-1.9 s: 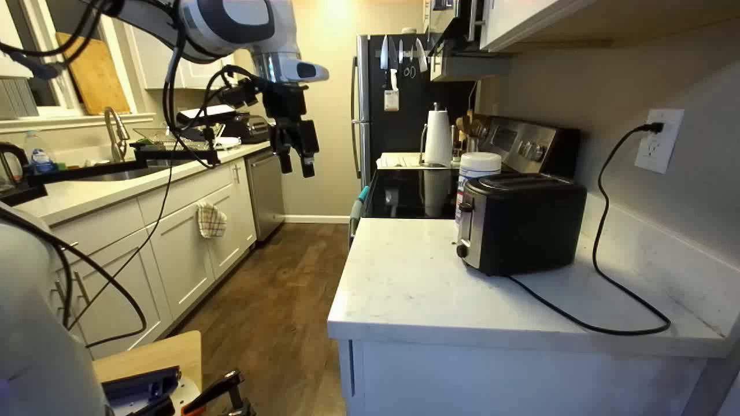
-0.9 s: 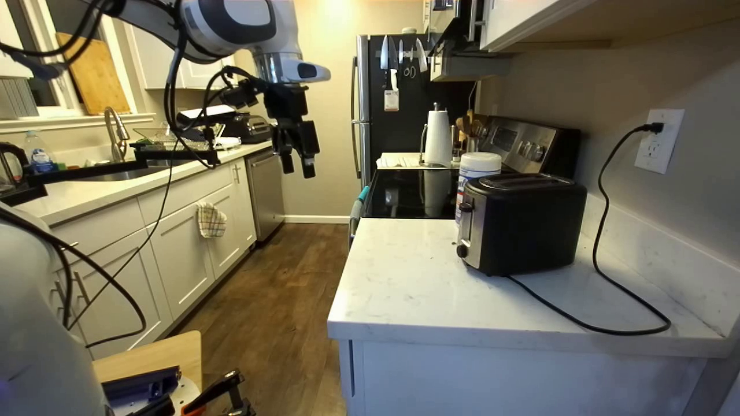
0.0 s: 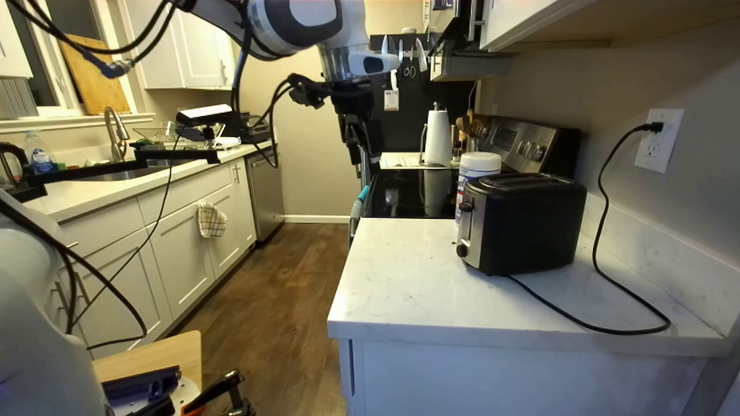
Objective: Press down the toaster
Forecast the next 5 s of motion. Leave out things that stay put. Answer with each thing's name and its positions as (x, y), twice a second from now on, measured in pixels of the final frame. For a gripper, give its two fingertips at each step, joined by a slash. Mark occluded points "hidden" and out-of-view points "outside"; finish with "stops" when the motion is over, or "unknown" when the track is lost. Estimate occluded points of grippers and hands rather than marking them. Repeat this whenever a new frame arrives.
gripper: (376, 175)/(359, 166) (396, 181)/(378, 170) (395, 180)/(377, 170) (404, 187)/(388, 176) (421, 204)/(407, 194) (453, 214)/(438, 200) (466, 200)/(452, 187) (468, 201)/(461, 194) (464, 197)/(464, 197) (465, 198)/(465, 198) (463, 204)/(463, 204)

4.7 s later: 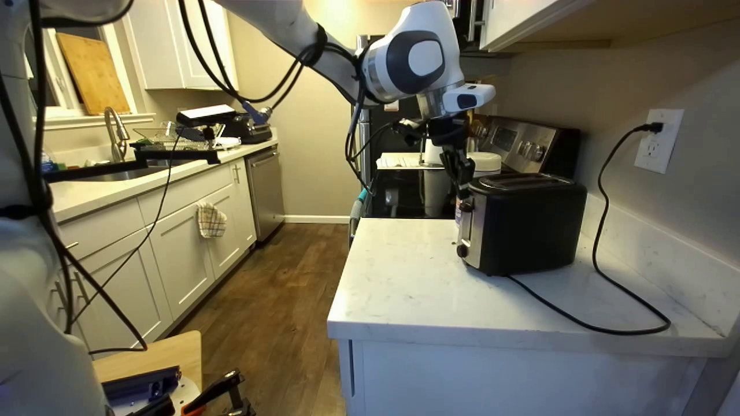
black toaster lever: (466, 207) (466, 207) (466, 207) (466, 207) (466, 207) (466, 207) (466, 207) (466, 208) (466, 217) (465, 228) (465, 239)
gripper: (465, 198)/(465, 198) (462, 210)/(461, 210) (458, 229)/(458, 228) (456, 205)/(456, 205) (458, 193)/(458, 193) (461, 206)/(461, 206) (468, 207)/(468, 207) (471, 202)/(471, 202) (470, 212)/(470, 211) (469, 221)/(469, 220) (467, 233)/(467, 233)

